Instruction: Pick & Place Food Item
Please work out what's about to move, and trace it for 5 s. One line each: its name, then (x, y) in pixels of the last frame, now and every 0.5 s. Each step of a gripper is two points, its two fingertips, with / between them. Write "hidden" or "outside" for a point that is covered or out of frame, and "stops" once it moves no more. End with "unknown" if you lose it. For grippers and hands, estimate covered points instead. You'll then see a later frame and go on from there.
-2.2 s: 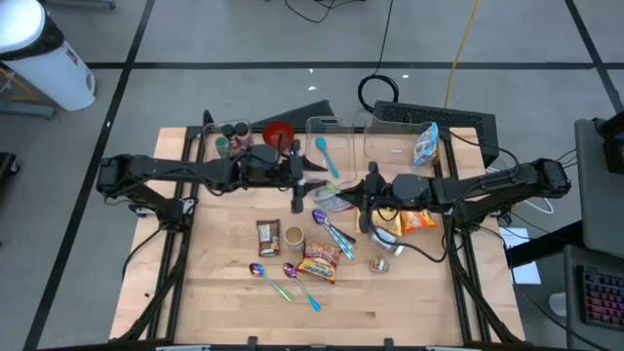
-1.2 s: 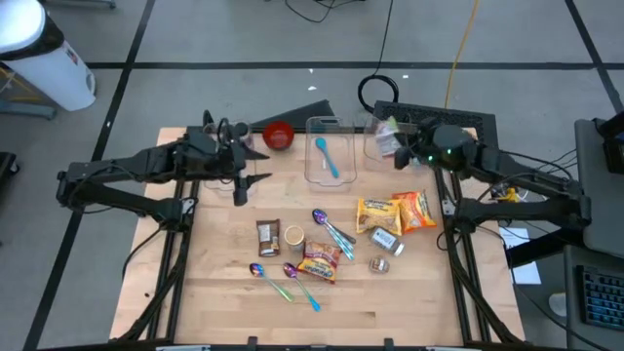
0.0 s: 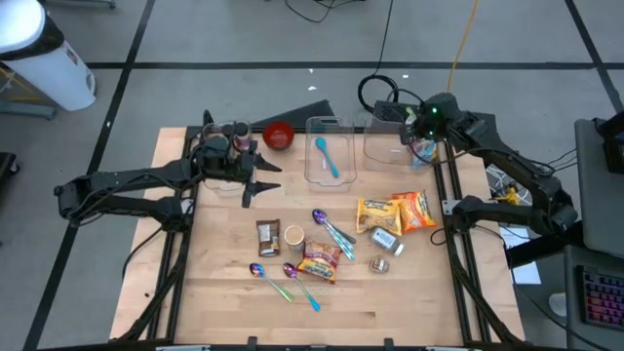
robot's right gripper: (413, 123)/(413, 123) (412, 132)/(412, 132) (412, 136)/(412, 136) (414, 135)/(414, 135) (412, 136)/(416, 135) (413, 133)/(416, 132) (415, 136)/(419, 135) (419, 138)/(423, 136) (419, 134)/(423, 132) (398, 122)/(402, 120) (374, 133)/(377, 131)

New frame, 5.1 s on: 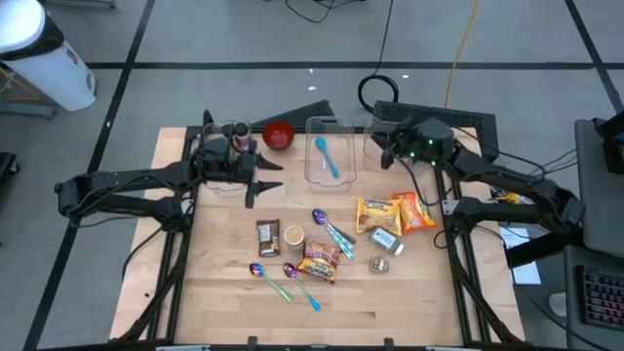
orange snack bag: (413, 212) (413, 212) (413, 212) (413, 212) (413, 212) (413, 212) (414, 212) (415, 212) (413, 210) (404, 212) (396, 191)
yellow cookie bag: (378, 215) (378, 215) (378, 215) (378, 215) (378, 215) (378, 215) (378, 215) (378, 215) (378, 215) (362, 215) (357, 214)
robot's left gripper: (283, 170)/(283, 184) (286, 189)/(284, 204) (294, 191)/(291, 206) (306, 186)/(304, 201) (304, 176)/(303, 191) (304, 174)/(304, 189) (304, 173)/(304, 188) (304, 173)/(304, 188) (304, 173)/(304, 187) (304, 172)/(304, 187) (305, 182)/(304, 197)
robot's right gripper: (371, 135)/(374, 132) (355, 177)/(355, 171) (358, 218)/(358, 202) (380, 231)/(380, 216) (401, 243)/(400, 230) (414, 233)/(414, 220) (417, 230)/(416, 218) (418, 226)/(417, 221) (416, 218)/(416, 218) (401, 210)/(401, 210) (386, 186)/(386, 185)

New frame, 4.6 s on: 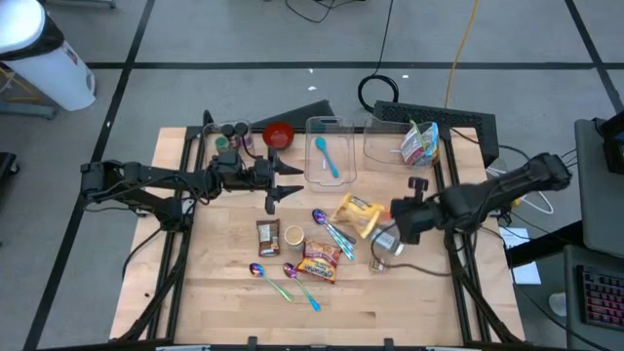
orange snack bag: (402, 213) (395, 186) (387, 159) (381, 142) (376, 139) (366, 150) (360, 166) (357, 169) (356, 168) (361, 174) (360, 176)
robot's left gripper: (304, 173)/(304, 187) (305, 183)/(304, 199) (305, 201)/(302, 216) (304, 219)/(298, 234) (308, 196)/(305, 212) (313, 161)/(312, 177) (342, 161)/(339, 175) (349, 151)/(348, 167) (350, 144)/(351, 159) (351, 151)/(350, 166) (351, 158)/(351, 161)
robot's right gripper: (399, 205)/(399, 205) (384, 180)/(384, 179) (384, 146)/(384, 146) (389, 125)/(389, 125) (379, 126)/(379, 126) (370, 133)/(370, 133) (360, 154)/(360, 154) (359, 156)/(359, 156) stops

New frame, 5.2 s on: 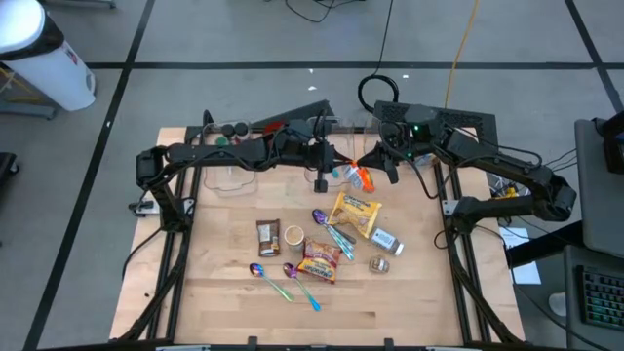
orange snack bag: (359, 176) (348, 173) (347, 151) (346, 138) (345, 134) (344, 132) (343, 130) (355, 122) (374, 111) (387, 115) (394, 128)
robot's left gripper: (351, 161)/(351, 162) (349, 163)/(349, 163) (345, 133)/(345, 133) (344, 124)/(344, 124) (343, 121)/(343, 121) (344, 122)/(344, 122) (343, 119)/(345, 125) (331, 102)/(339, 120) (302, 116)/(308, 134) (299, 139)/(304, 155) (302, 157)/(304, 174)
robot's right gripper: (357, 162)/(357, 162) (354, 155)/(354, 152) (351, 143)/(352, 133) (346, 143)/(351, 132) (348, 134)/(353, 127) (350, 127)/(350, 127) (350, 126)/(350, 126) (356, 118)/(356, 118) (381, 103)/(381, 103) (400, 112)/(400, 112) (400, 129)/(400, 129)

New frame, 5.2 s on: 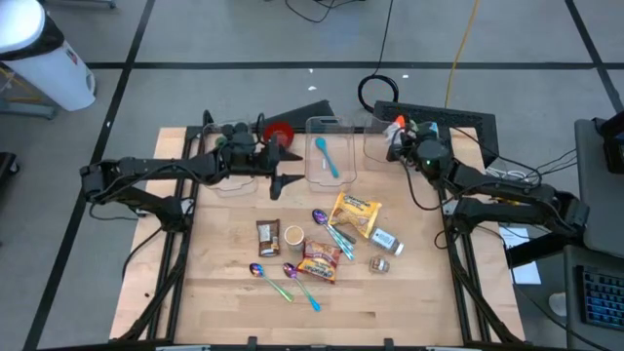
orange snack bag: (397, 134) (398, 137) (399, 141) (401, 144) stops
robot's right gripper: (402, 132)/(402, 132) (404, 139)/(404, 139) (406, 142)/(406, 142) (406, 143)/(406, 143) (405, 141)/(407, 141) (404, 140)/(407, 139) (407, 134)/(410, 133) (376, 155)/(378, 152) (369, 189)/(369, 185) (367, 203)/(367, 199) (362, 227)/(361, 223)

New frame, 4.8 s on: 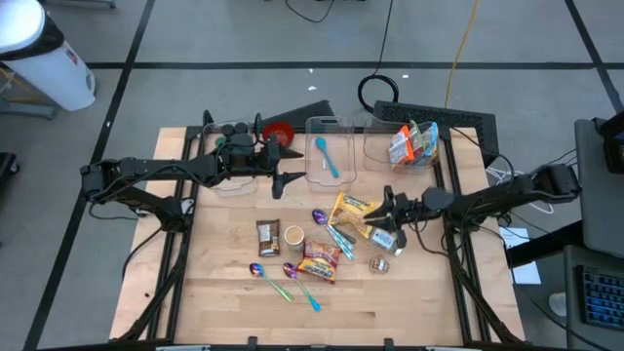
robot's left gripper: (303, 156)/(306, 173) (303, 156)/(306, 173) (303, 156)/(306, 173) (303, 156)/(306, 173) (305, 151)/(308, 168) (304, 153)/(307, 171) (300, 187)/(297, 204) (299, 205)/(296, 223) (302, 214)/(301, 233) (303, 213)/(302, 233) (302, 217)/(300, 243)
robot's right gripper: (364, 222)/(363, 218) (361, 228)/(360, 224) (359, 226)/(359, 222) (358, 202)/(359, 197) (359, 186)/(362, 173) (353, 184)/(355, 171) (351, 197)/(352, 183) (351, 195)/(353, 182) (352, 206)/(354, 194) (353, 223)/(352, 210) (353, 224)/(352, 211)

